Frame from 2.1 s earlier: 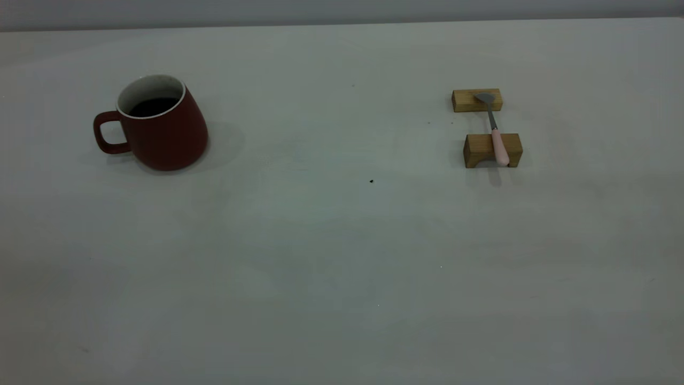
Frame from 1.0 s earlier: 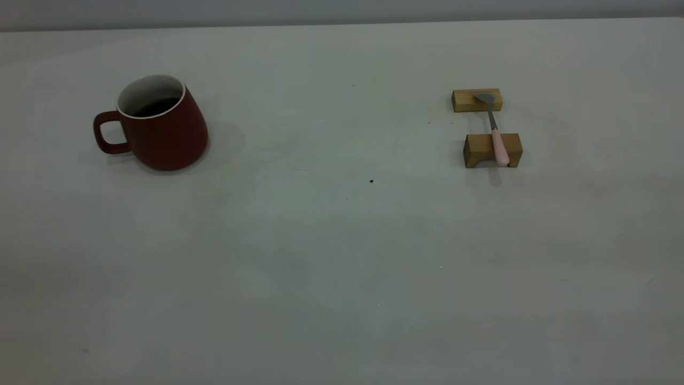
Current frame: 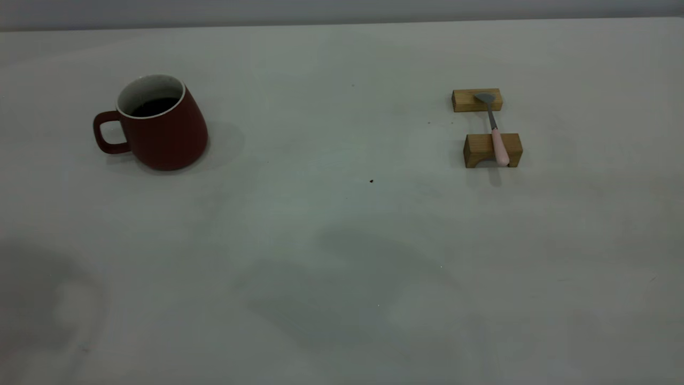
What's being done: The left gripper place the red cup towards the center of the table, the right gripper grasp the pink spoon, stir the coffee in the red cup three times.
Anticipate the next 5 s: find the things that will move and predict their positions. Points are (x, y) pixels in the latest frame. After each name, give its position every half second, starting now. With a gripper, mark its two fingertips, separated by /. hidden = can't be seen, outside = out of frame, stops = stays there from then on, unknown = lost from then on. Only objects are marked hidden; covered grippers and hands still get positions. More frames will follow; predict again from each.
red cup with coffee: (153, 122) (153, 122) (153, 122) (153, 122) (180, 124) (213, 127) (248, 130) (281, 134) stops
robot's left gripper: outside outside (49, 60)/(62, 91) (84, 102)/(91, 133) (113, 107)/(118, 135) (140, 117)/(141, 130) (217, 120)/(217, 134) (246, 121)/(246, 142) (229, 12)/(246, 55) outside outside

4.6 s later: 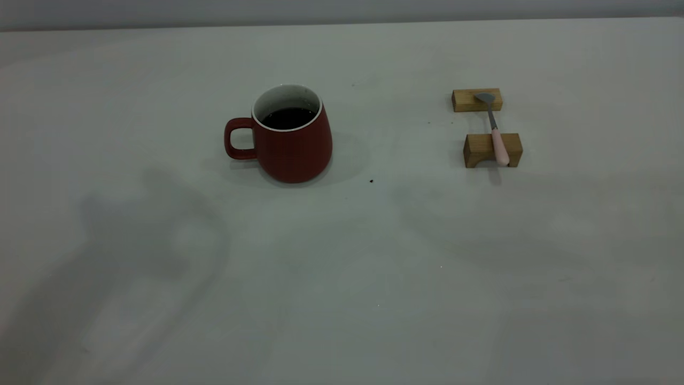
robot's right gripper: outside outside outside outside outside outside outside outside (570, 90)/(635, 77) (512, 126)/(565, 115) (491, 151)/(541, 142)

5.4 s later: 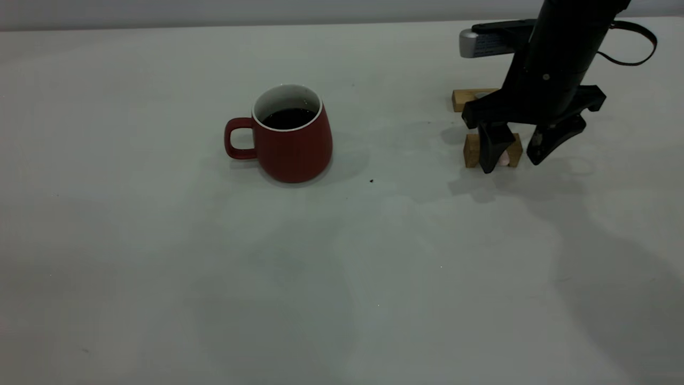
pink-handled spoon: (494, 129) (497, 107) (446, 37) (314, 13) (270, 53) (263, 89) (265, 91) (275, 98) (290, 94) (293, 90) (287, 97)
robot's right gripper: (486, 165)/(531, 157) (508, 159)/(518, 157) (427, 46)/(439, 53) outside outside/(224, 7) (226, 47)/(224, 56) (262, 51)/(260, 59) (265, 51)/(265, 60) (243, 45)/(243, 56) (262, 56)/(262, 66) (257, 53)/(258, 64)

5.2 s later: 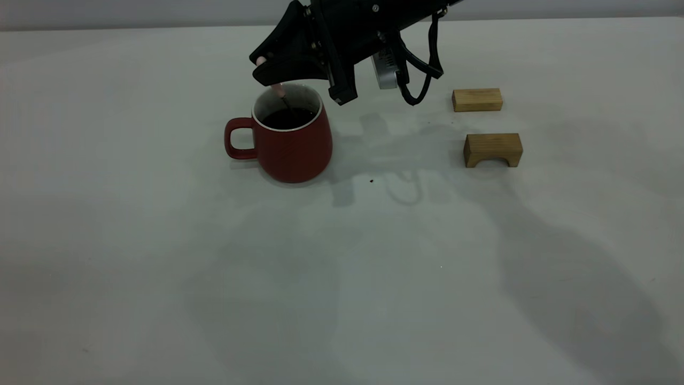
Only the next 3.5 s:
pink-handled spoon: (284, 101) (279, 109) (273, 117) (270, 122) stops
robot's right gripper: (257, 61)/(260, 73) (268, 53)/(291, 94) outside outside outside outside outside outside

